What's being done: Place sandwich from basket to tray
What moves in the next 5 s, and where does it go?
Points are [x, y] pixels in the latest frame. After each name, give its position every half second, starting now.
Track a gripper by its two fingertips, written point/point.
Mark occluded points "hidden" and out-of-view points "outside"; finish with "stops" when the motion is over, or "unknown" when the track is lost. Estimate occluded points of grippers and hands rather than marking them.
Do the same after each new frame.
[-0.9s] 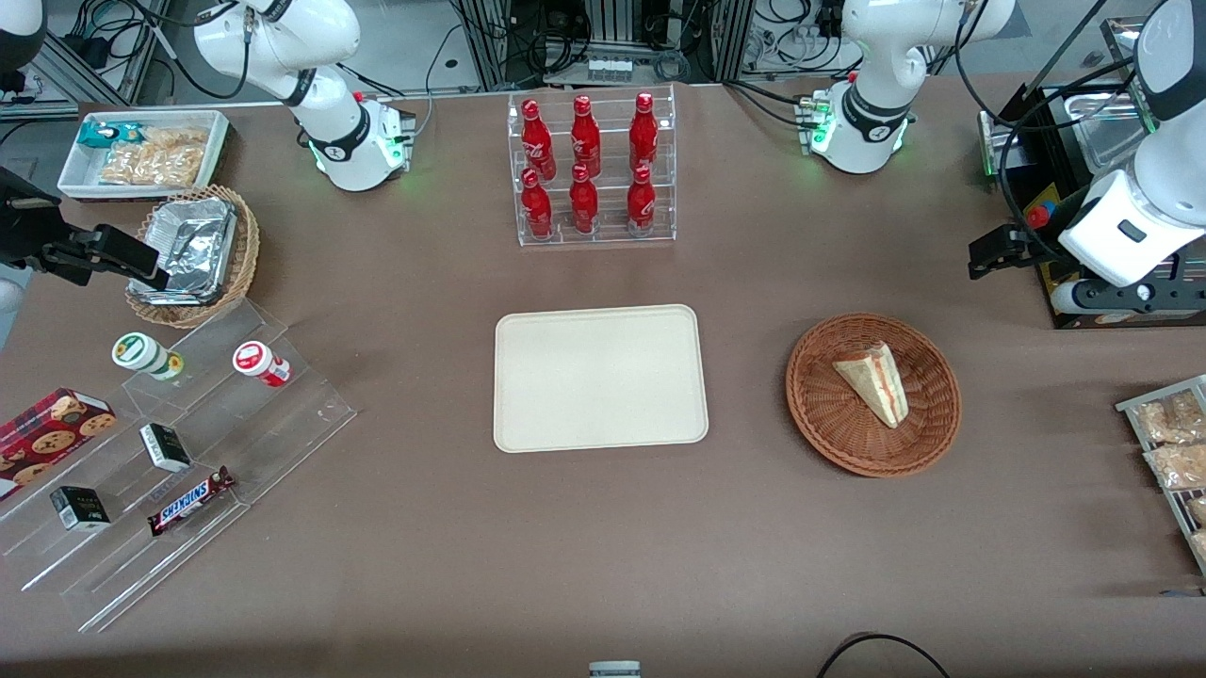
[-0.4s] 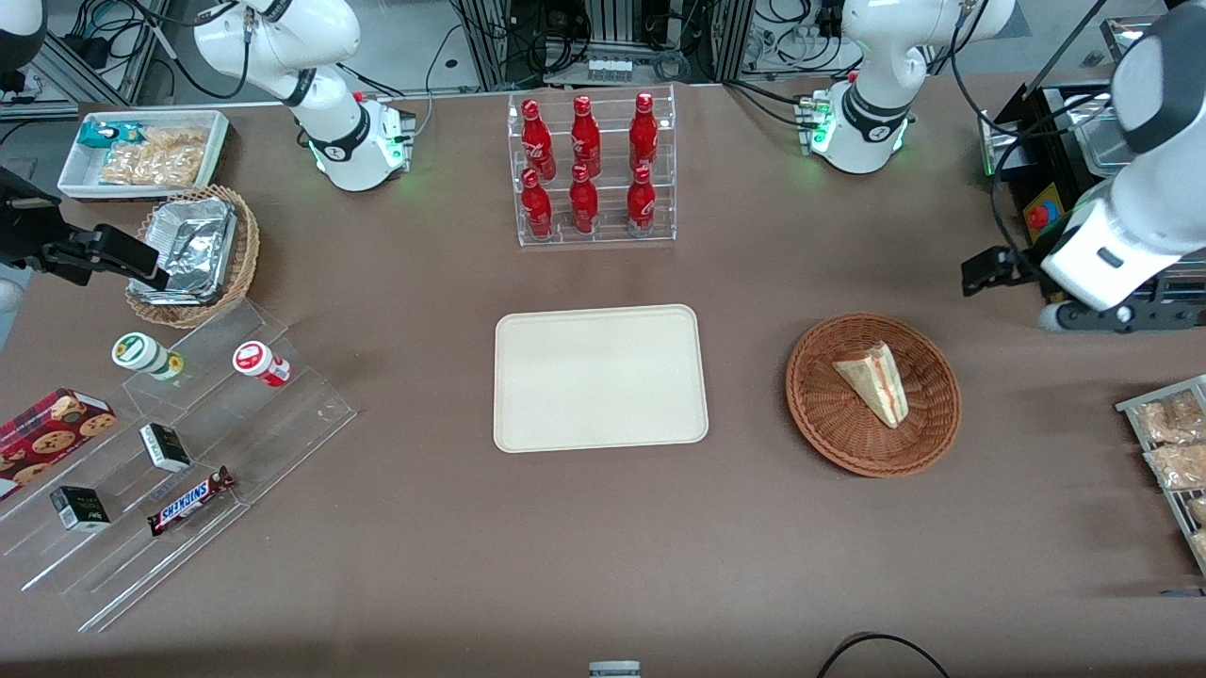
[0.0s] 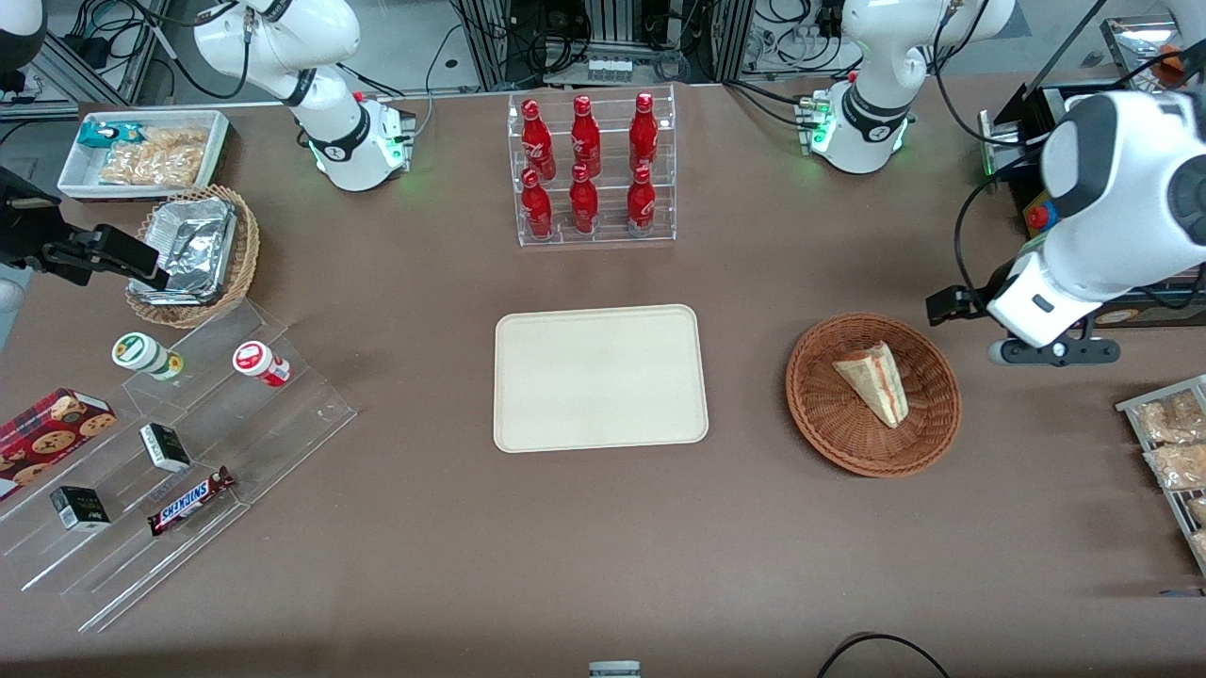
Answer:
wrapped triangular sandwich: [874, 382] [874, 382] [874, 382] [874, 382] [874, 382] [870, 382] [846, 378] [822, 375] [730, 373] [639, 371] [622, 372]
gripper: [934, 320]/[998, 319] [898, 342]/[954, 340] [880, 350]/[930, 333] [872, 370]/[912, 342] [859, 380]/[895, 350] [856, 380]/[881, 358] [869, 368]/[876, 362] [811, 355]/[820, 350] [720, 345]/[728, 343] [633, 346]/[641, 344] [602, 348]/[609, 347]

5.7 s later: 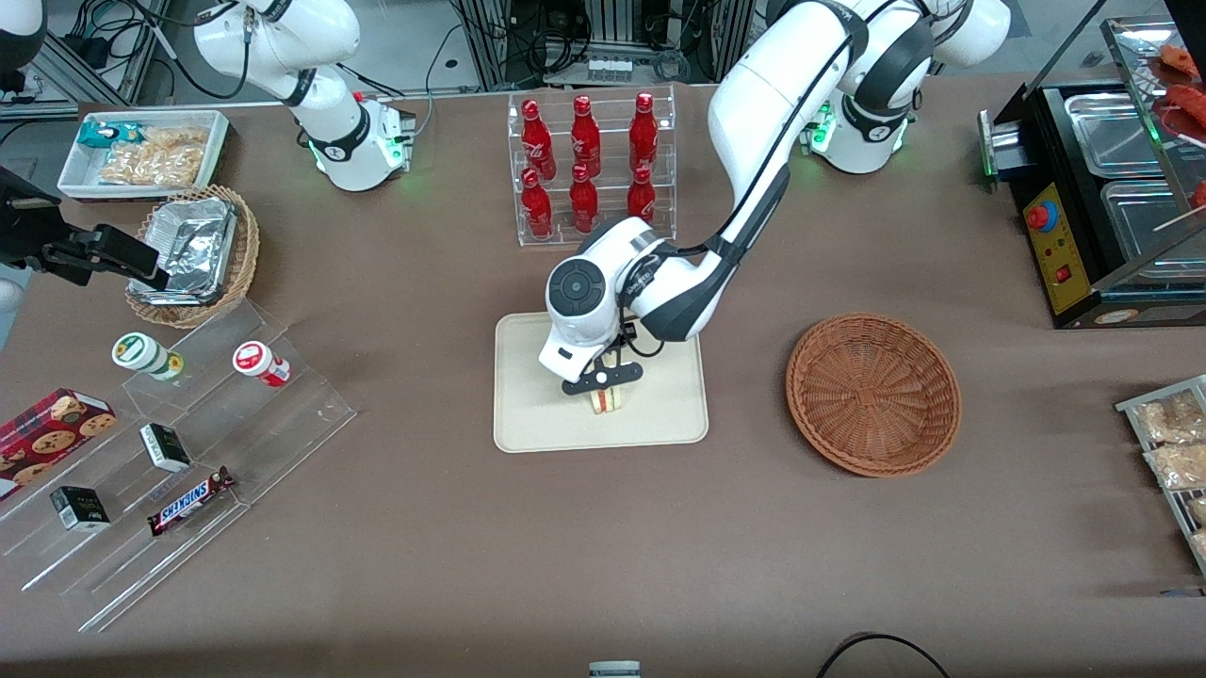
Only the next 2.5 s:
gripper: [590, 354]/[607, 350] [569, 350]/[619, 338] [619, 362]/[674, 344] [733, 368]/[792, 356] [833, 343]/[898, 338] [922, 295]/[993, 295]

